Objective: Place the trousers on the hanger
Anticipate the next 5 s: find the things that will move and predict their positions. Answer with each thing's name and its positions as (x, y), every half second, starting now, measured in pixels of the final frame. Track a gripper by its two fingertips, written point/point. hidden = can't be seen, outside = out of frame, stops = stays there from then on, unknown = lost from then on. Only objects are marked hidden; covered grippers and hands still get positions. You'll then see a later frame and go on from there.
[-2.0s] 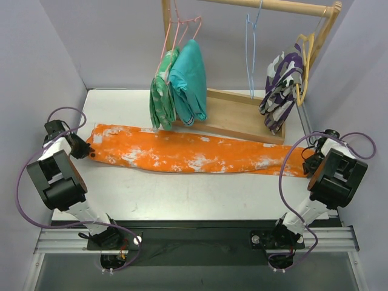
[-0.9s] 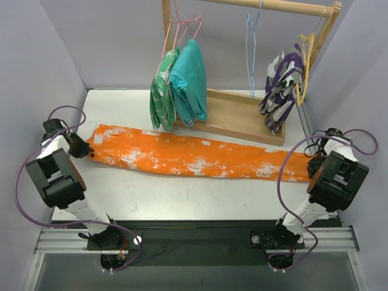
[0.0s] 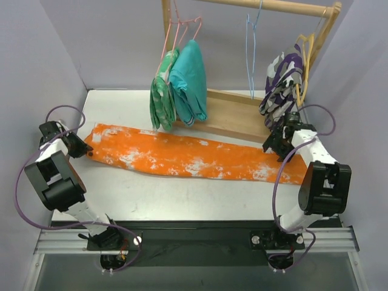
orange tie-dye trousers: (193, 158) (194, 158) (203, 167) (209, 171) (218, 177) (232, 181) (235, 182) (235, 182) (237, 177) (249, 174) (262, 176)
robot's left gripper: (90, 150)/(91, 148) (90, 142)/(92, 141) (110, 136)/(112, 135) (129, 141)/(131, 140) (158, 151)/(160, 152) (170, 160)/(172, 161) (177, 164)/(179, 165) (170, 154)/(187, 161) (142, 145)/(160, 146) (157, 156)/(172, 157) (193, 169)/(205, 171)
robot's right gripper: (266, 152)/(277, 159) (247, 157)/(257, 163) (247, 167)/(257, 173) (239, 158)/(255, 167) (215, 136)/(230, 152) (177, 138)/(192, 154) (163, 151)/(179, 164) (176, 160)/(177, 161) (193, 154)/(195, 154) (256, 157)/(257, 157) (284, 159)/(286, 159)

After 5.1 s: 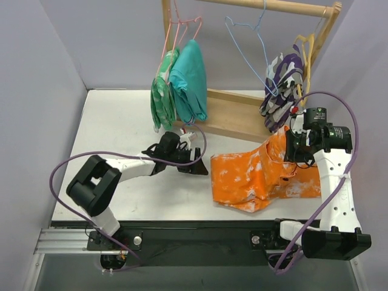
orange tie-dye trousers: (264, 176) (264, 175) (253, 174) (209, 173) (200, 172) (212, 174) (213, 176) (217, 178) (217, 178) (219, 178) (220, 176)
robot's left gripper: (197, 171)/(208, 173) (219, 178)/(226, 179) (213, 176)/(213, 176) (149, 169)/(153, 168) (129, 163)/(145, 158) (130, 162)/(146, 157) (147, 171)/(162, 167) (147, 172)/(162, 169) (151, 179)/(165, 175) (169, 181)/(170, 181) (170, 173)/(171, 173)
robot's right gripper: (285, 160)/(287, 160) (281, 158)/(283, 158) (267, 161)/(268, 161) (216, 163)/(217, 162) (207, 144)/(208, 144) (234, 152)/(235, 152) (240, 154)/(241, 154) (259, 164)/(280, 168) (252, 172)/(272, 178) (238, 153)/(257, 156) (234, 84)/(254, 89)

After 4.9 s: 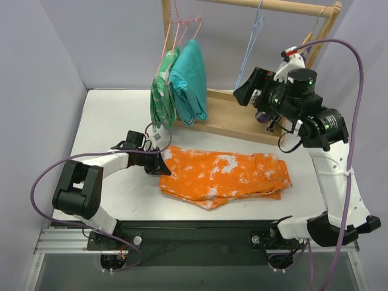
orange tie-dye trousers: (220, 176) (218, 176) (217, 175) (216, 174) (216, 173) (215, 172) (215, 173) (221, 177) (232, 179) (248, 177) (240, 174)
light blue wire hanger: (249, 48) (248, 47) (248, 47) (248, 46) (250, 41) (228, 68) (220, 129) (219, 151) (222, 159) (233, 166) (233, 166)
robot's left gripper: (170, 174)/(171, 174) (169, 172)/(169, 172) (167, 171)/(167, 171) (167, 170)/(167, 170) (167, 169)/(167, 169) (166, 167)/(167, 167) (172, 165)/(172, 165) (189, 170)/(189, 170) (214, 168)/(214, 169) (233, 171)/(233, 172) (203, 163)/(203, 163)
robot's right gripper: (235, 92)/(255, 96) (232, 63)/(251, 70) (236, 53)/(251, 58) (240, 56)/(240, 56) (240, 44)/(240, 44) (220, 78)/(220, 78) (214, 135)/(214, 135) (213, 160)/(213, 160) (216, 164)/(216, 164) (230, 169)/(230, 169) (228, 172)/(228, 172)

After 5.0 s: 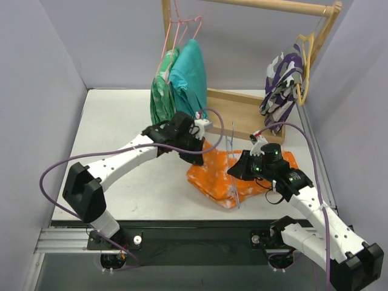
orange tie-dye trousers: (240, 174) (208, 172) (223, 175) (227, 176) (226, 176) (225, 176) stops
light blue wire hanger: (233, 166) (212, 168) (234, 163) (241, 168) (238, 171) (234, 178) (230, 181) (223, 181) (217, 179) (215, 178) (213, 177)
robot's left gripper: (202, 163)/(203, 163) (182, 157)/(183, 157) (223, 165)/(223, 165) (234, 173)/(234, 173) (222, 174)/(232, 180) (222, 156)/(232, 160) (229, 167)/(237, 168) (226, 169)/(231, 169) (219, 169)/(225, 169) (216, 169)/(222, 169) (214, 169)/(220, 169)
robot's right gripper: (228, 172)/(228, 172) (213, 174)/(213, 174) (230, 165)/(230, 165) (235, 170)/(236, 170) (231, 174)/(231, 174) (228, 183)/(228, 183) (223, 185)/(224, 185) (220, 187)/(231, 187) (234, 171)/(250, 175) (232, 189)/(248, 195) (228, 189)/(229, 190)

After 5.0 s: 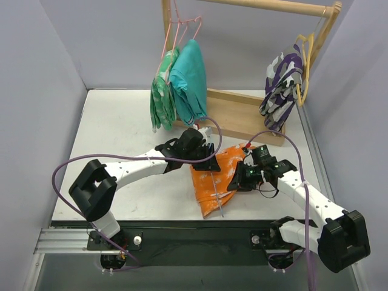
orange tie-dye trousers: (222, 176) (227, 165) (236, 157) (234, 161) (233, 164) (224, 163) (230, 161) (232, 162) (232, 165) (239, 171) (243, 170)
light blue wire hanger: (213, 177) (207, 172) (209, 162) (207, 160) (205, 159) (206, 152) (213, 144) (218, 141) (222, 144) (232, 149) (237, 146)
robot's left gripper: (214, 169)/(220, 169) (207, 166)/(213, 167) (209, 157)/(215, 158) (204, 155)/(211, 156) (203, 154)/(210, 155) (208, 146)/(214, 148) (216, 136)/(222, 137) (220, 133)/(225, 134) (221, 134)/(228, 135) (221, 135)/(233, 137) (219, 130)/(231, 132)
robot's right gripper: (228, 189)/(229, 190) (229, 163)/(230, 163) (247, 154)/(248, 154) (255, 159)/(256, 159) (257, 164)/(259, 164) (244, 159)/(261, 163) (214, 165)/(226, 164) (201, 163)/(213, 160) (211, 159)/(211, 159) (225, 164)/(225, 164) (229, 161)/(230, 161)

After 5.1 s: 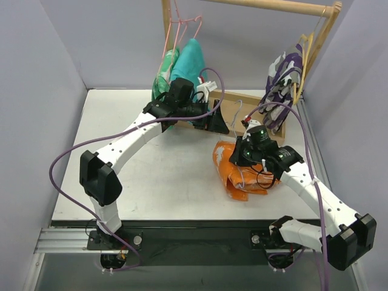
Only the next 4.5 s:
orange tie-dye trousers: (243, 170) (243, 151) (248, 130) (265, 111) (265, 103) (273, 103) (275, 105) (278, 103) (272, 99) (267, 97)
light blue wire hanger: (238, 145) (253, 115) (263, 81) (274, 60) (286, 53) (298, 55) (297, 58) (294, 58) (295, 55) (295, 52)
robot's left gripper: (216, 128)/(229, 131) (174, 120)/(190, 117) (173, 121)/(189, 119) (174, 120)/(190, 118) (173, 120)/(189, 117) (172, 120)/(187, 117) (172, 121)/(188, 118) (172, 121)/(187, 119) (163, 127)/(179, 125) (141, 130)/(160, 128)
robot's right gripper: (230, 160)/(230, 160) (244, 131)/(245, 131) (258, 93)/(258, 93) (266, 70)/(266, 70) (281, 62)/(281, 62) (297, 63)/(297, 63) (296, 68)/(296, 68) (291, 69)/(310, 78) (287, 93)/(308, 99) (273, 140)/(293, 146)

